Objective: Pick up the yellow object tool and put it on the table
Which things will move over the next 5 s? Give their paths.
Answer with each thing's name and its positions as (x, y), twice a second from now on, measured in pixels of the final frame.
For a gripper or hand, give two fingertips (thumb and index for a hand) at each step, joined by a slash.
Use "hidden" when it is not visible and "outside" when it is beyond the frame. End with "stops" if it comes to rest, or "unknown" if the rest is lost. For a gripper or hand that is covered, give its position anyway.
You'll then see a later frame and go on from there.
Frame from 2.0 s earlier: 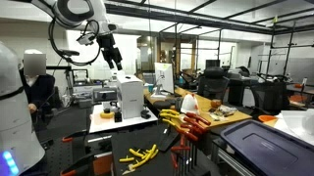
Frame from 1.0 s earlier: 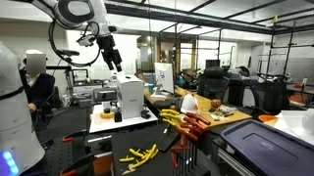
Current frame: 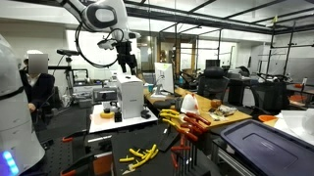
gripper: (134, 74)/(125, 72) (144, 79)/(135, 76) (152, 85)/(143, 82) (160, 91)/(152, 87) (165, 98)/(157, 94) (167, 106)/(161, 101) (168, 112)/(165, 106) (168, 117)/(167, 110) (167, 120)/(168, 114) (168, 124)/(171, 117) (169, 126)/(173, 119)

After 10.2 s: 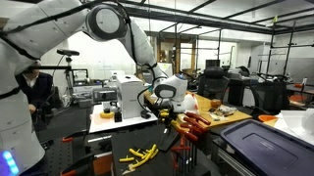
gripper: (168, 128)/(174, 120) (167, 129)/(174, 122) (164, 129)/(171, 122) (166, 129)/(172, 121) (174, 122)/(180, 114) (176, 121)/(182, 113) (173, 125)/(179, 117) (169, 126)/(176, 119) (168, 127)/(176, 120) (166, 127)/(173, 120) (168, 126)/(171, 123)

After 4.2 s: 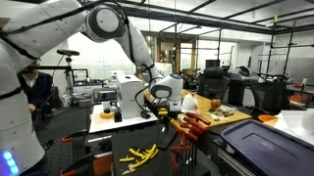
yellow T-handle hex key: (166, 118) (166, 118) (165, 118) (165, 118) (165, 115) (164, 114) (162, 114) (158, 115) (153, 118) (143, 124) (142, 134)
smaller yellow T-handle hex key: (167, 123) (166, 123) (166, 123) (165, 122) (164, 121) (163, 123) (161, 130) (161, 132) stops
person's hand: (35, 107)/(34, 110) (34, 105)/(34, 109) (34, 104)/(34, 108) (33, 104)/(34, 107) (33, 104)/(34, 107) (33, 104)/(34, 107) (33, 104)/(34, 107) (34, 103)/(35, 107) (34, 103)/(35, 107) (34, 100)/(36, 103) (34, 99)/(37, 102)
gripper: (168, 127)/(175, 120) (166, 126)/(172, 121) (169, 125)/(170, 124) (168, 124)/(170, 123) (169, 119)/(170, 118) (167, 115)/(169, 114) (166, 113)/(167, 112) (167, 112)/(168, 111) (160, 118)/(162, 117) (149, 125)/(150, 124) (148, 136)/(148, 136)

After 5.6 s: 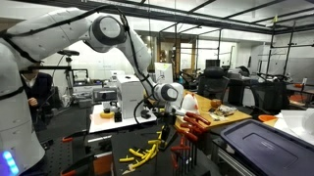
yellow T-handle hex key: (155, 145) (157, 145) (158, 146) (158, 148) (156, 148) (156, 147) (155, 147) (159, 153) (163, 160) stops
gripper: (162, 147)/(163, 146) (165, 148)/(165, 148) (165, 149)/(166, 149) (165, 150)/(167, 151) (162, 150)/(163, 151) (161, 149)/(163, 150) (160, 149)/(162, 150) (159, 148)/(163, 149) (159, 144)/(165, 146) (168, 142)/(172, 139) (176, 132)/(179, 127)

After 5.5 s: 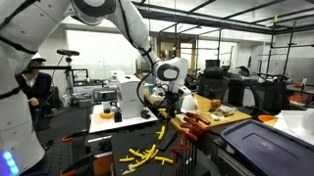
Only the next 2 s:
gripper: (169, 121)/(168, 113) (160, 112)/(155, 104) (154, 106)/(148, 98) (152, 101)/(146, 93) (153, 96)/(148, 88)

